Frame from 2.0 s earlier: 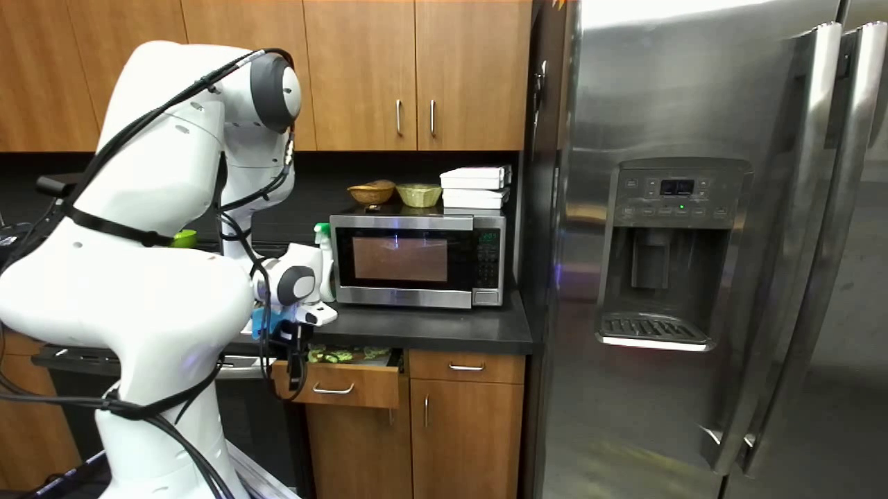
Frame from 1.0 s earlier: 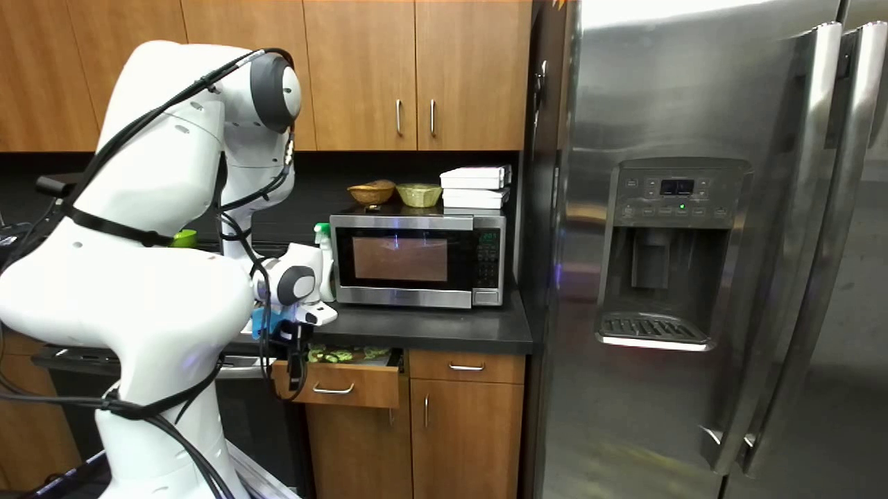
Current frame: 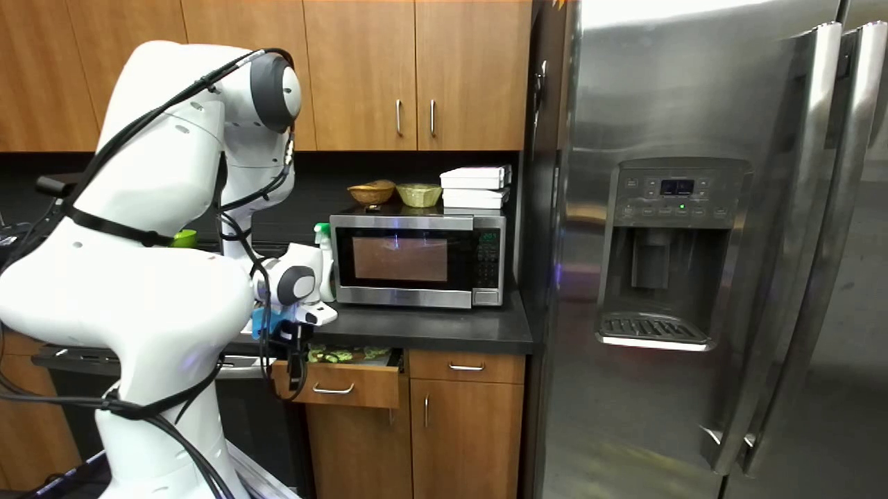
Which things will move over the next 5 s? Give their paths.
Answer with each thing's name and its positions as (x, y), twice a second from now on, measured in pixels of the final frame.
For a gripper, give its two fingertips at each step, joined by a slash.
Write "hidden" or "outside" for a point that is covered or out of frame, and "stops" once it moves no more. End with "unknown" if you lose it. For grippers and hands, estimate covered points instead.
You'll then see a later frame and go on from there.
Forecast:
wooden drawer with metal handle: (337, 378) (337, 378) (337, 378) (337, 378) (341, 375) (345, 371) (349, 366) stops
gripper: (295, 388)/(293, 372) (295, 388)/(293, 372) (295, 388)/(293, 372) (298, 393)/(295, 376) (303, 387)/(300, 370) (304, 377)/(301, 359) (304, 382)/(303, 364) (315, 387)/(318, 369) (319, 398)/(325, 378) (325, 395)/(331, 374) (331, 403)/(336, 382)

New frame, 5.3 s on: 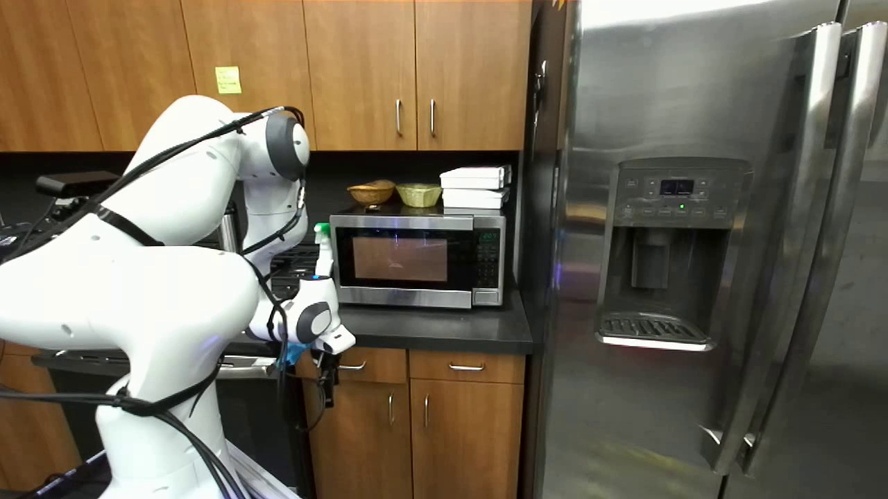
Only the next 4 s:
gripper: (332, 405)/(336, 384) (332, 399)/(336, 378) (334, 404)/(339, 383) (327, 414)/(332, 394) (315, 410)/(314, 391) (303, 396)/(292, 381) (289, 379)/(268, 369) (296, 357)/(275, 349) (301, 350)/(279, 341)

